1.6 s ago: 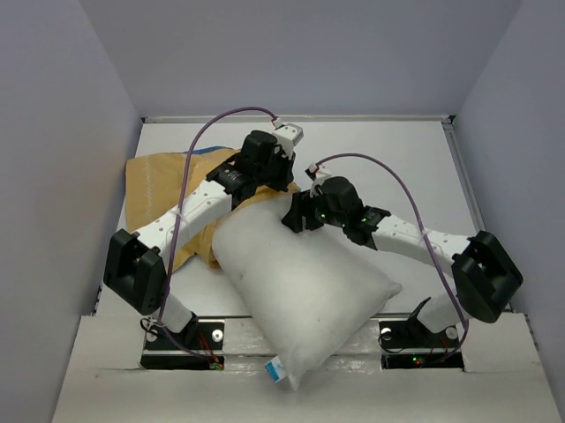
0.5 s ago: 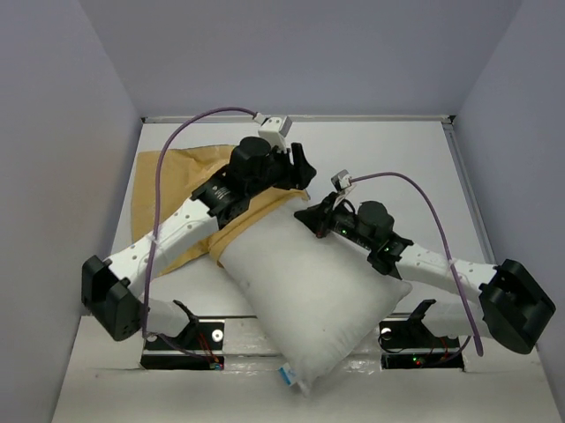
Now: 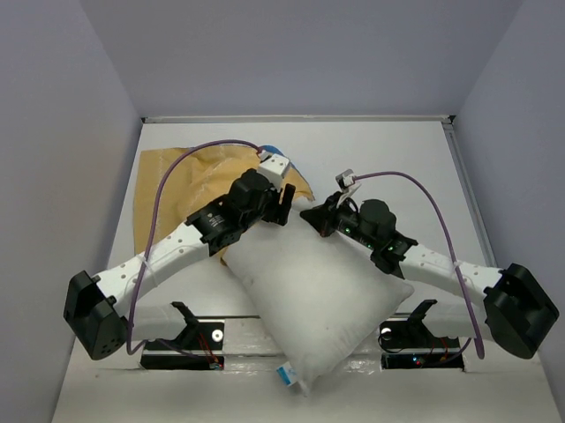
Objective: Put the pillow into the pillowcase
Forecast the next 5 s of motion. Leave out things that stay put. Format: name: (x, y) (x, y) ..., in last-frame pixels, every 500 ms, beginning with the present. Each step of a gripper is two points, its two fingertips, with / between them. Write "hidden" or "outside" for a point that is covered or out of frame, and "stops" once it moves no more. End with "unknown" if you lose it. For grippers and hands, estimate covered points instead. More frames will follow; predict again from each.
white pillow: (305, 275) (310, 264) (318, 251) (337, 230) (339, 220) (341, 217) (341, 211) (330, 189) (306, 167) (253, 201) (301, 207)
blue and yellow Pikachu pillowcase: (210, 196) (216, 196) (224, 195) (238, 189) (236, 188) (234, 189) (234, 188) (243, 171) (268, 127) (185, 147) (216, 175)
robot's left gripper: (267, 195)/(290, 205) (289, 195)/(289, 195) (323, 212)/(323, 212) (345, 203)/(347, 204) (275, 209)/(302, 217) (254, 240)/(278, 242) (272, 225)/(272, 225) (320, 175)/(320, 175) (354, 165)/(354, 165) (264, 152)/(264, 152) (315, 133)/(336, 135)
robot's right gripper: (301, 210)/(301, 210) (305, 209)/(305, 209) (328, 184)/(328, 184) (336, 173)/(336, 173) (340, 156)/(364, 159) (306, 237)/(331, 221) (310, 229)/(310, 229) (332, 181)/(332, 181) (317, 175)/(317, 175) (274, 188)/(274, 188) (320, 180)/(320, 180)

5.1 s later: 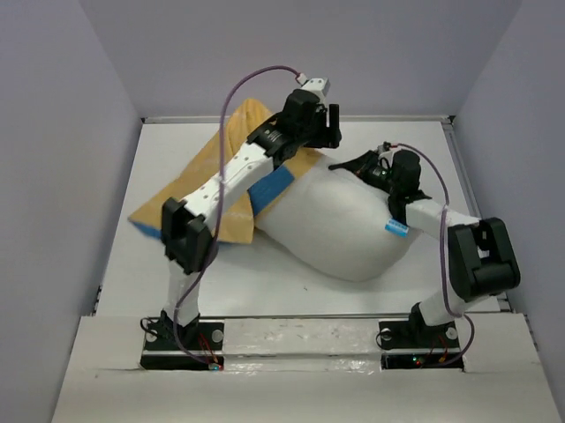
white pillow: (316, 206) (342, 182) (356, 174) (358, 175) (358, 175) (358, 175) (342, 188) (327, 213) (325, 224) (325, 224) (318, 229)
blue and yellow Pikachu pillowcase: (230, 181) (258, 145) (273, 134) (270, 139) (267, 141) (267, 141) (263, 142) (229, 182) (215, 215) (216, 218) (210, 211)
robot's left gripper: (318, 133)/(341, 136) (296, 93)/(326, 99) (192, 120)/(229, 119) (259, 160)/(286, 166) (281, 148)/(307, 163) (290, 143)/(293, 145) (257, 122)/(257, 122) (149, 82)/(164, 79) (236, 124)/(266, 128) (281, 163)/(307, 174) (283, 170)/(287, 172)
robot's right gripper: (329, 167)/(329, 169) (354, 111)/(368, 120) (310, 183)/(331, 177) (333, 183)/(333, 183) (344, 196)/(344, 196) (328, 195)/(354, 188) (322, 186)/(322, 186) (313, 240)/(313, 240) (332, 230)/(332, 230) (328, 231)/(328, 231) (317, 235)/(333, 225)

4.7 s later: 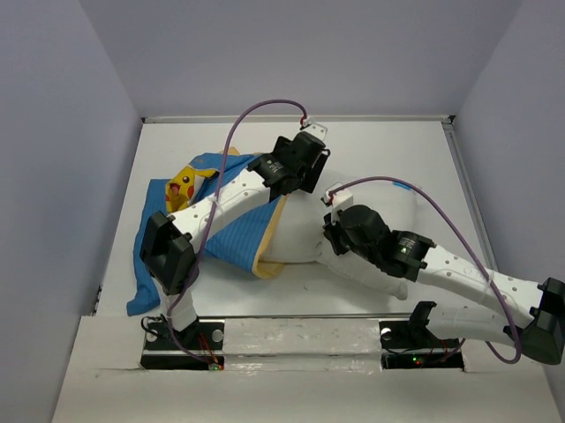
white pillow: (325, 224) (313, 234) (301, 243) (312, 240) (334, 229) (346, 215) (347, 218) (348, 219) (347, 216) (324, 204) (354, 212)
blue and yellow Pikachu pillowcase: (212, 216) (209, 206) (206, 197) (234, 178) (277, 153) (282, 143) (281, 143) (281, 143) (279, 141) (254, 132) (294, 140)
robot's left gripper: (279, 167)/(304, 179) (286, 173)/(286, 173) (294, 153)/(294, 153) (338, 127)/(338, 127) (328, 131)/(358, 139) (243, 179)/(267, 182) (264, 190)/(287, 193) (269, 177)/(274, 177) (292, 179)/(292, 179) (355, 139)/(355, 139) (320, 174)/(320, 174)
robot's right gripper: (325, 231)/(325, 231) (309, 221)/(334, 206) (283, 212)/(283, 212) (264, 233)/(264, 233) (317, 197)/(317, 197) (329, 180)/(333, 179) (306, 206)/(323, 196) (295, 202)/(317, 189) (294, 185)/(294, 185) (322, 148)/(322, 148) (337, 154)/(337, 154)

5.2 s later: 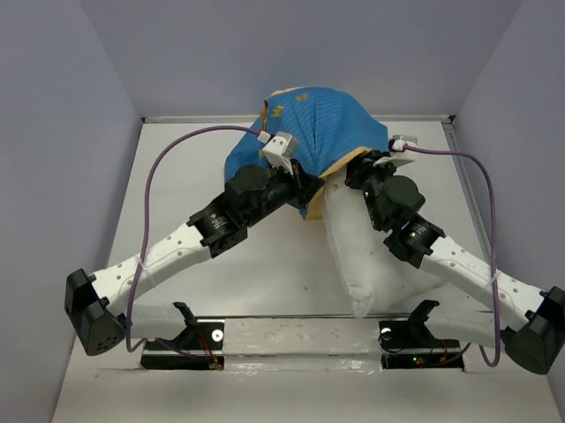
white pillow: (364, 215) (355, 215) (346, 215) (346, 215) (330, 235) (323, 257) (327, 272) (327, 275) (324, 261) (314, 207) (312, 207)
blue and yellow Pikachu pillowcase: (307, 143) (282, 162) (258, 181) (258, 181) (253, 181) (254, 186) (260, 192) (264, 192) (262, 184) (250, 159) (252, 157)
robot's left gripper: (323, 180)/(323, 180) (315, 222)/(320, 225) (305, 173)/(323, 181) (305, 178)/(324, 185) (313, 166)/(313, 166) (331, 166)/(331, 166) (336, 187)/(338, 187) (308, 177)/(331, 187) (234, 207)/(260, 207) (260, 202)/(284, 206) (263, 201)/(280, 204)
robot's right gripper: (347, 149)/(347, 149) (308, 172)/(308, 172) (323, 192)/(339, 188) (318, 209)/(341, 202) (302, 221)/(302, 221) (268, 251)/(268, 251) (288, 251)/(288, 251) (294, 251)/(308, 232) (310, 231)/(313, 229) (304, 177)/(307, 176) (298, 219)/(317, 208)

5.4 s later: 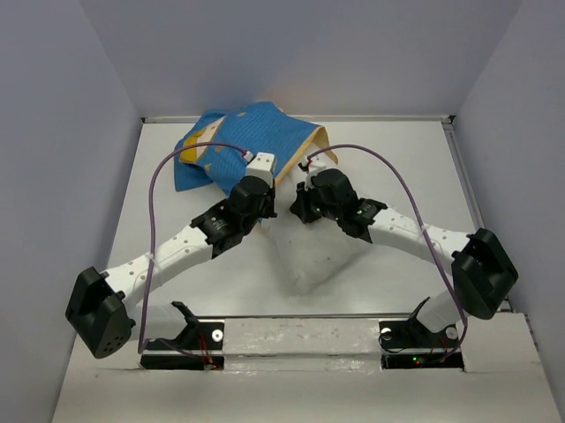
white pillow: (303, 201) (314, 188) (305, 195) (292, 208) (287, 214) (287, 215) (294, 220) (305, 227) (305, 222) (305, 217) (306, 212)
blue and yellow Pikachu pillowcase: (249, 152) (229, 171) (215, 199) (203, 230) (196, 243) (192, 243) (199, 236) (212, 227) (218, 206) (224, 185) (231, 169)
robot's left gripper: (273, 196)/(273, 196) (299, 194)/(299, 194) (314, 199)/(314, 199) (277, 175)/(301, 186) (239, 177)/(258, 179) (245, 170)/(245, 170) (272, 161)/(272, 161) (286, 157)/(286, 157) (296, 157)/(296, 157) (326, 156)/(326, 156) (328, 176)/(329, 176)
robot's right gripper: (291, 207)/(291, 207) (310, 176)/(310, 176) (298, 167)/(298, 167) (306, 207)/(326, 203) (304, 186)/(316, 182) (290, 180)/(299, 175) (293, 208)/(293, 208) (302, 181)/(319, 167) (301, 196)/(301, 196) (304, 182)/(304, 182) (313, 162)/(313, 162)

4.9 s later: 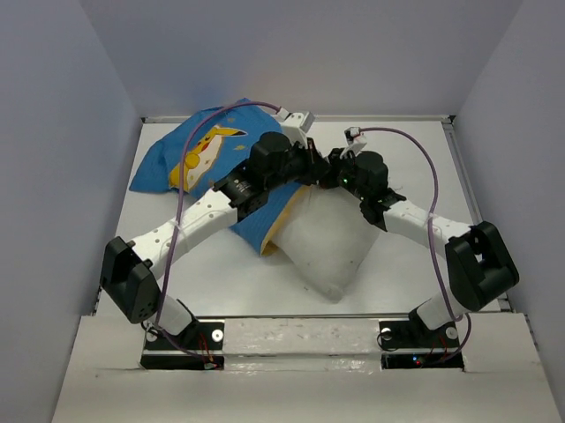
white pillow: (305, 213) (310, 209) (313, 208) (313, 206) (310, 202) (314, 196) (328, 190) (323, 194) (313, 206) (305, 217) (305, 217)
blue and yellow Pikachu pillowcase: (230, 167) (239, 170) (246, 167) (246, 163) (242, 152) (244, 150) (255, 161) (247, 172) (235, 180) (238, 196) (238, 196)
robot's left gripper: (331, 167)/(331, 167) (337, 164)/(362, 172) (251, 228)/(276, 231) (246, 259)/(271, 260) (267, 217)/(267, 217) (311, 174)/(311, 174) (290, 194)/(290, 194) (296, 226)/(296, 226) (283, 238)/(294, 244) (293, 194)/(316, 206) (307, 178)/(324, 187)
robot's right gripper: (310, 164)/(310, 164) (327, 163)/(328, 163) (332, 171)/(351, 171) (301, 244)/(321, 231) (310, 231)/(310, 231) (308, 201)/(308, 201) (333, 177)/(333, 177) (300, 207)/(300, 207) (317, 216)/(333, 210) (336, 204)/(347, 203) (332, 204)/(347, 202)

